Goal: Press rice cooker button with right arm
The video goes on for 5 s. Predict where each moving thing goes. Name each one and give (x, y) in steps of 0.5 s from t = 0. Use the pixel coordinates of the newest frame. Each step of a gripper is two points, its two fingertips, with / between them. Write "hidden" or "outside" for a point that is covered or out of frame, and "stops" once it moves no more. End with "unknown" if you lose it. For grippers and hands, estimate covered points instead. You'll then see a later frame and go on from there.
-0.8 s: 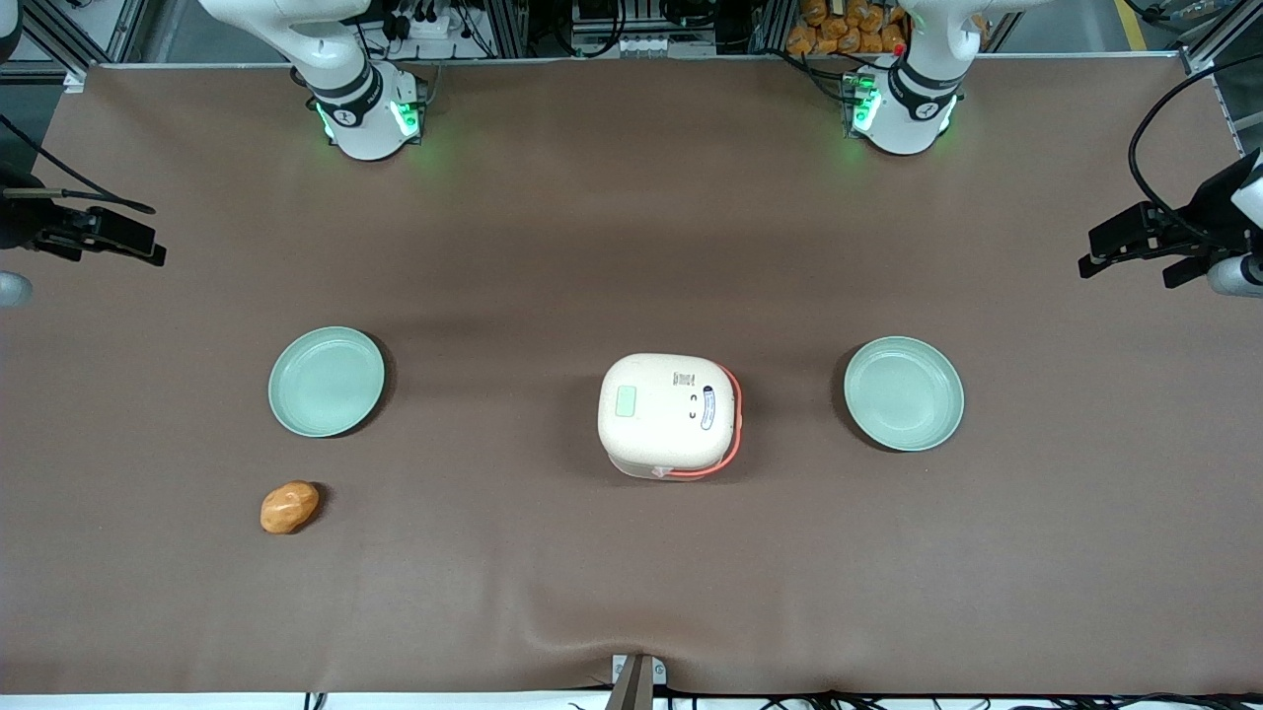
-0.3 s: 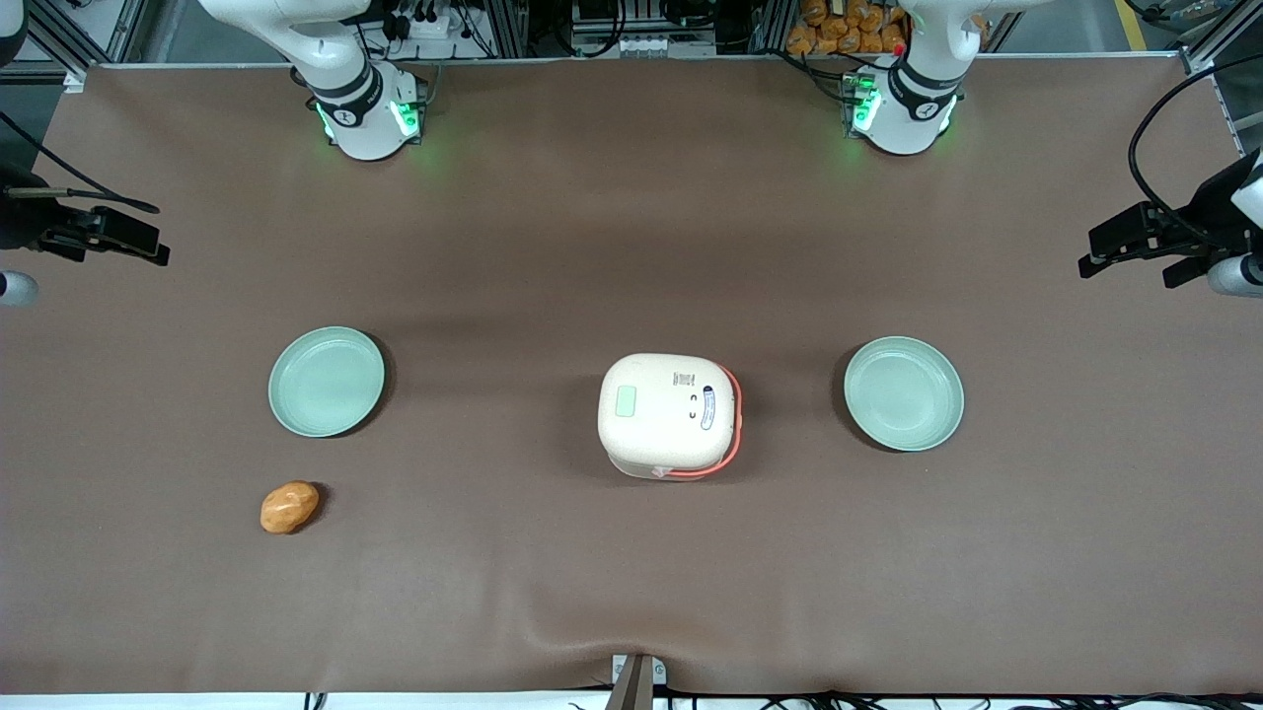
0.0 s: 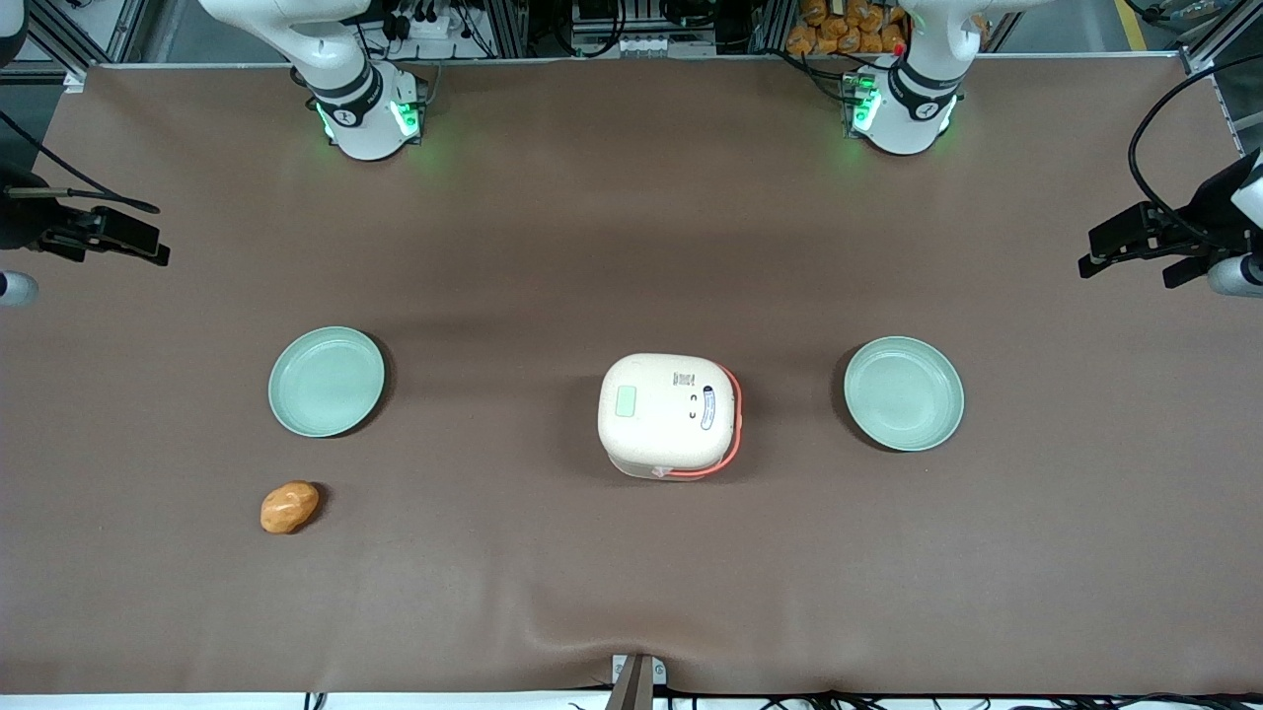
gripper: (86, 254)/(163, 257) (108, 255)/(187, 255) (242, 264)/(315, 246) (420, 301)/(481, 274) (532, 354)/(537, 351) (609, 385)/(609, 385) (622, 410)/(622, 410) (626, 412)/(627, 412) stops

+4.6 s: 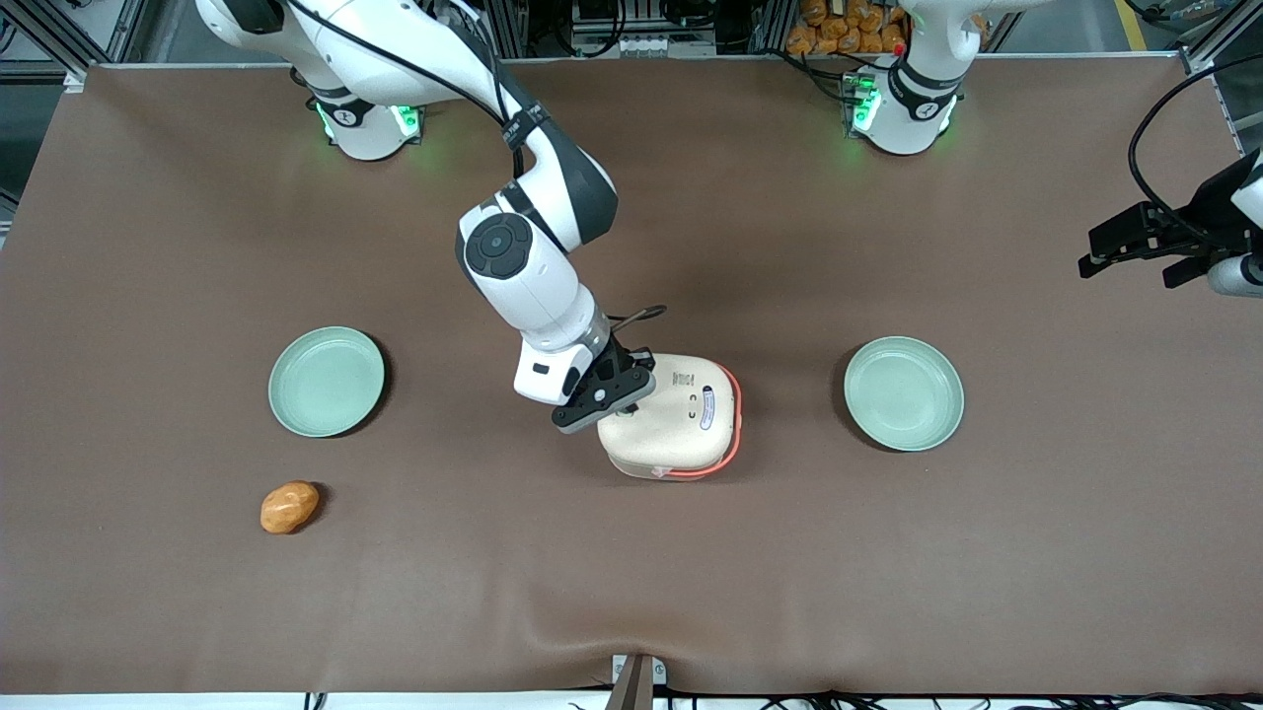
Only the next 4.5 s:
gripper: (632, 409)/(633, 409) (632, 410)/(633, 409) (645, 401)/(645, 401) (622, 379)/(636, 372) (610, 370)/(642, 354) (450, 351)/(513, 325) (223, 292)/(292, 281) (113, 258)/(189, 257) (86, 256)/(164, 255) (54, 249)/(135, 252)

